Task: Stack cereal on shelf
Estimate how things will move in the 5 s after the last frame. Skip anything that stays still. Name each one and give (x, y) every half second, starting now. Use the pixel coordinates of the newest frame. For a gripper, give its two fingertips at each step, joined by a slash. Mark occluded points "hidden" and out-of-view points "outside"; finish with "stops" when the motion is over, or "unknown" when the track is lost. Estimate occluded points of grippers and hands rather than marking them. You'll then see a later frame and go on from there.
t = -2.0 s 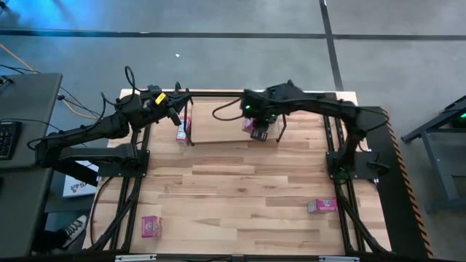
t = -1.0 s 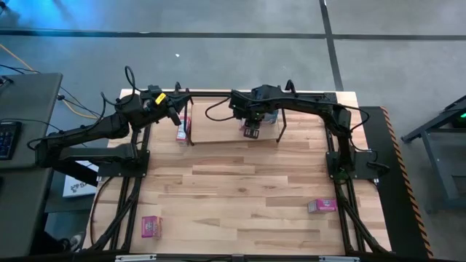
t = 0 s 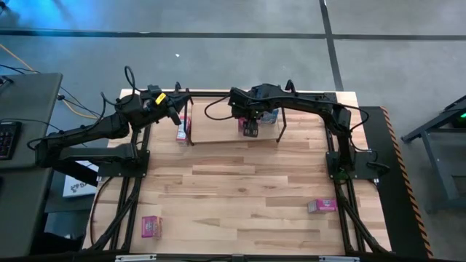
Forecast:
red cereal box: (246, 122) (246, 122) (247, 122) (247, 122) (247, 122) (247, 121) (247, 119) (247, 117) (247, 111) (247, 107) (247, 107)
robot's right gripper: (247, 125)/(249, 114) (246, 118)/(247, 106) (254, 117)/(256, 108) (253, 142)/(253, 142) (250, 139)/(250, 139) (245, 136)/(245, 136) (247, 129)/(247, 129) (248, 124)/(248, 124) (248, 119)/(248, 119) (245, 117)/(245, 117) (246, 115)/(246, 115)

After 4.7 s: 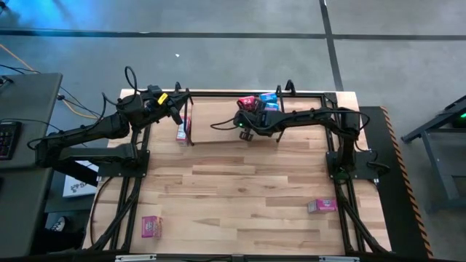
robot's left gripper: (190, 94)/(190, 94) (190, 94)/(190, 94) (190, 94)/(190, 94) (192, 95)/(192, 95) (194, 96)/(194, 96) (194, 96)/(194, 96) (194, 96)/(194, 96) (194, 96)/(194, 96) (193, 95)/(193, 95) (188, 99)/(188, 99) (172, 119)/(172, 119)
robot's right gripper: (246, 115)/(246, 115) (245, 118)/(245, 118) (243, 125)/(243, 125) (241, 122)/(241, 122) (244, 122)/(244, 122) (244, 117)/(244, 117) (243, 114)/(243, 114) (245, 111)/(245, 111) (245, 125)/(245, 125) (256, 142)/(256, 142) (260, 134)/(260, 134)

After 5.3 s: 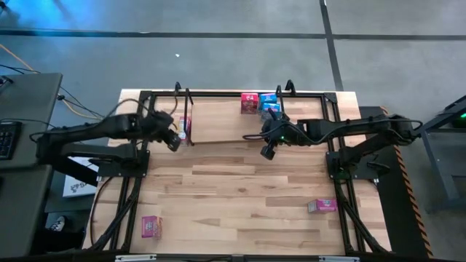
red cereal box: (183, 131) (183, 131) (183, 131) (179, 140) (181, 153) (189, 169) (206, 180) (222, 183) stops
robot's left gripper: (178, 135)/(178, 135) (181, 135)/(181, 135) (183, 135)/(183, 135) (180, 146)/(180, 146) (173, 160)/(173, 160) (186, 177)/(186, 177) (201, 188)/(201, 188) (216, 188)/(216, 188) (209, 193)/(209, 193) (208, 196)/(208, 196) (213, 197)/(213, 197)
robot's right gripper: (260, 134)/(260, 134) (260, 133)/(260, 133) (259, 133)/(259, 133) (259, 133)/(259, 133) (260, 132)/(260, 132) (259, 132)/(259, 132) (257, 136)/(257, 136) (250, 155)/(250, 155) (244, 172)/(244, 172) (242, 174)/(242, 174) (237, 171)/(237, 171)

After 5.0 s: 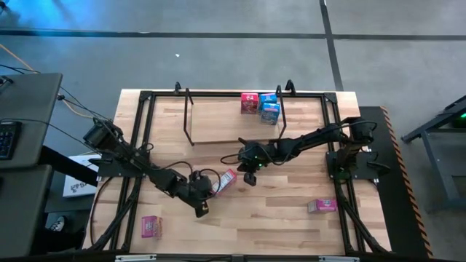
robot's left gripper: (213, 197)/(213, 197) (215, 197)/(215, 197) (213, 194)/(213, 194) (213, 191)/(213, 191) (219, 180)/(219, 180) (210, 173)/(210, 173) (208, 165)/(208, 165) (205, 160)/(205, 160) stops
robot's right gripper: (237, 171)/(237, 171) (232, 173)/(232, 173) (229, 174)/(229, 174) (226, 177)/(226, 177) (227, 180)/(227, 180) (228, 174)/(228, 174) (224, 175)/(224, 171) (224, 177)/(230, 163) (225, 180)/(234, 167) (225, 184)/(234, 171) (226, 188)/(233, 176)

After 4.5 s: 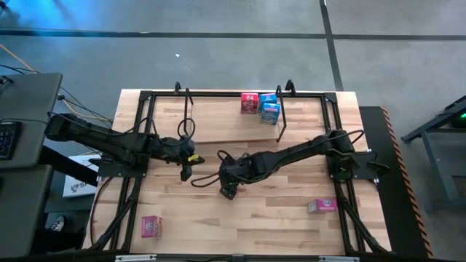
red cereal box: hidden hidden hidden hidden (256, 135) (251, 117) (250, 114) stops
robot's left gripper: (205, 162)/(205, 162) (205, 161)/(205, 161) (205, 160)/(205, 160) (205, 156)/(205, 156) (205, 152)/(205, 152) (206, 150)/(206, 150) (206, 149)/(206, 149) (206, 149)/(206, 149) (205, 149)/(205, 149) (206, 151)/(206, 151) (209, 156)/(209, 156)
robot's right gripper: (225, 184)/(234, 171) (226, 188)/(233, 176) (230, 185)/(233, 177) (256, 175)/(258, 167) (258, 136)/(260, 128) (250, 124)/(250, 116) (249, 120)/(249, 112) (249, 120)/(249, 111) (252, 118)/(253, 106) (257, 113)/(259, 102) (265, 135)/(270, 126)

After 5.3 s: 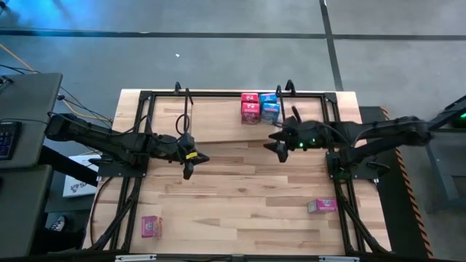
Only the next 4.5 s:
purple cereal box: (322, 206) (322, 206) (322, 206) (322, 206) (322, 206) (319, 206) (313, 206) (309, 207) hidden hidden
robot's left gripper: (209, 160)/(209, 160) (210, 159)/(210, 159) (210, 159)/(210, 159) (210, 158)/(210, 158) (209, 157)/(209, 157) (209, 157)/(209, 157) (209, 155)/(209, 155) (210, 154)/(210, 154) (206, 139)/(206, 139) (204, 136)/(204, 136)
robot's right gripper: (263, 144)/(268, 137) (258, 152)/(261, 143) (275, 171)/(276, 162) (319, 207)/(320, 195) (325, 210)/(326, 198) (323, 212)/(323, 200) (321, 211)/(321, 201) (300, 203)/(299, 197) (246, 149)/(247, 143) (235, 133)/(235, 128)

